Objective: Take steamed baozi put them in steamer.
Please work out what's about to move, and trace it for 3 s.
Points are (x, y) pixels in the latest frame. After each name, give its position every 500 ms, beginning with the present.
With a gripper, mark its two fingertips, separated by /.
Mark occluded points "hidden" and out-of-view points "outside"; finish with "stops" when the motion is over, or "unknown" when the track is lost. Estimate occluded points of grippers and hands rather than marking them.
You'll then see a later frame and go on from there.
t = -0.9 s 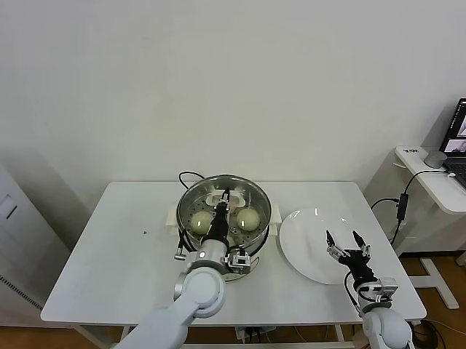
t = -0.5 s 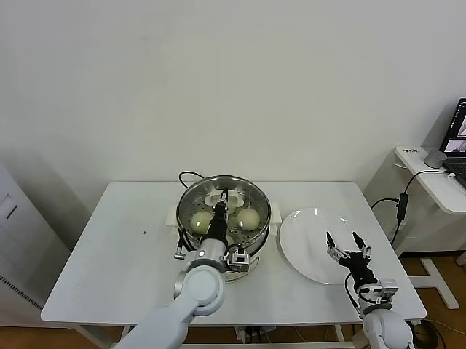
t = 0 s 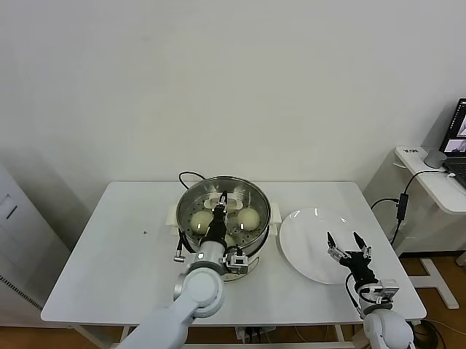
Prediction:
robot's left gripper: (234, 181)/(235, 182) (231, 179)/(233, 189) (209, 158)/(229, 184) (128, 162)/(160, 171) (117, 202)/(145, 206) (122, 218)/(149, 219) (121, 218)/(148, 219)

